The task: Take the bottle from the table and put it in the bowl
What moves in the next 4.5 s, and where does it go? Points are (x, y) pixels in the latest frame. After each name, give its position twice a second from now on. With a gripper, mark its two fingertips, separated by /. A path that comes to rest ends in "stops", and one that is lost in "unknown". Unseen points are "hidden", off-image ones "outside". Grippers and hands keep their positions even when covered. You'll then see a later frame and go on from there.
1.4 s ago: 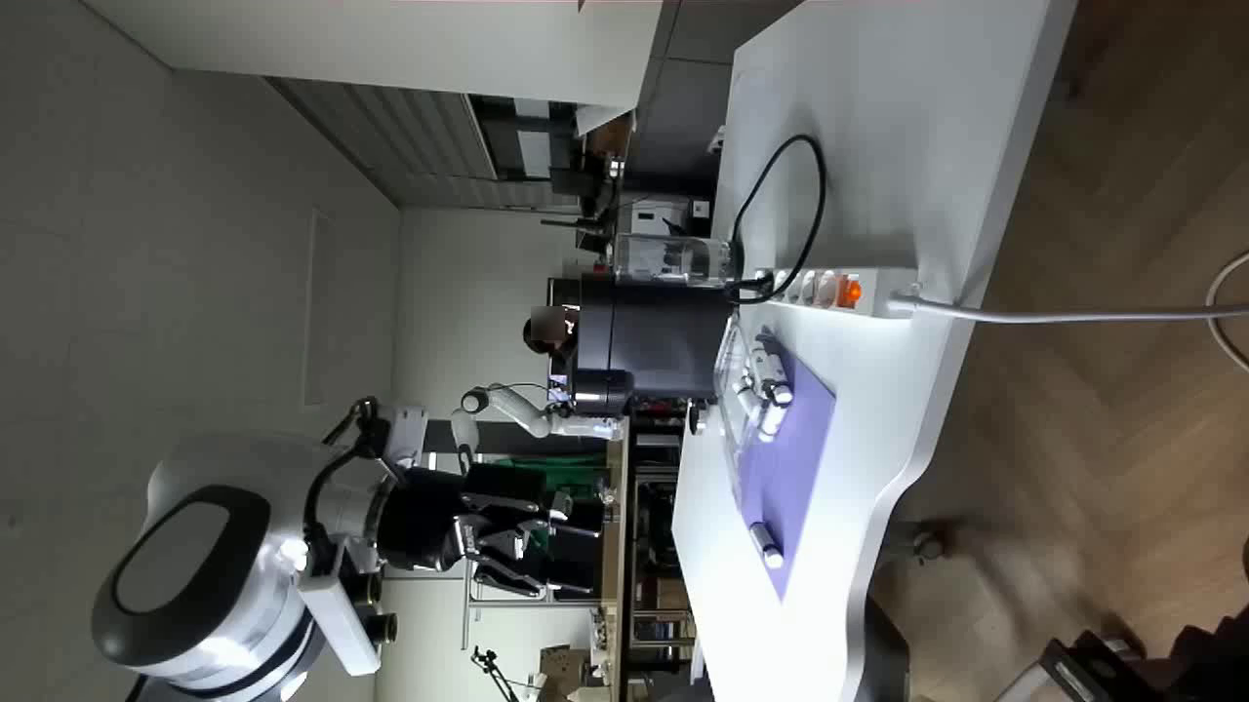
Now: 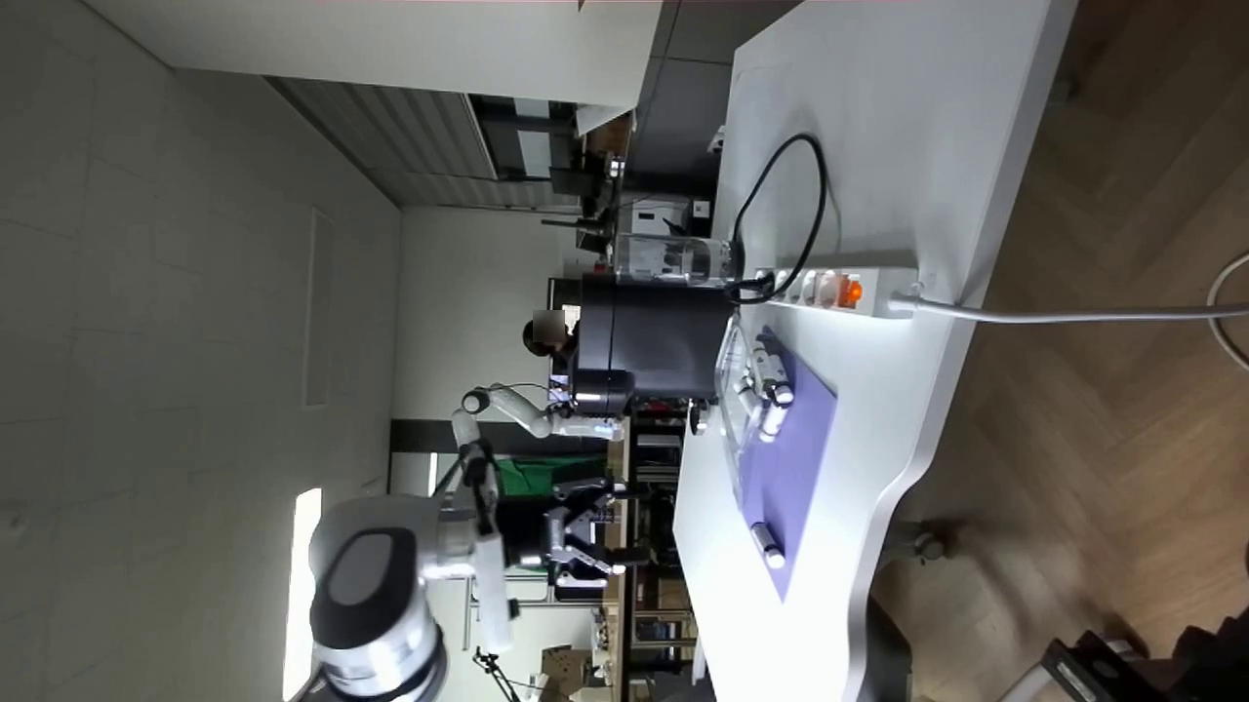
small white bottle with dark label: (767, 544) (767, 544) (767, 544) (767, 544) (767, 544) (767, 544) (765, 544) (735, 516) (703, 443) (727, 400)
gripper: (644, 487)/(642, 549) (706, 530)/(705, 589) (702, 526)/(701, 585) (696, 509)/(695, 566) (708, 483)/(706, 536) (748, 499)/(744, 549) (767, 517)/(764, 541) (746, 516)/(743, 531) (692, 425)/(690, 439) (694, 366)/(693, 392)

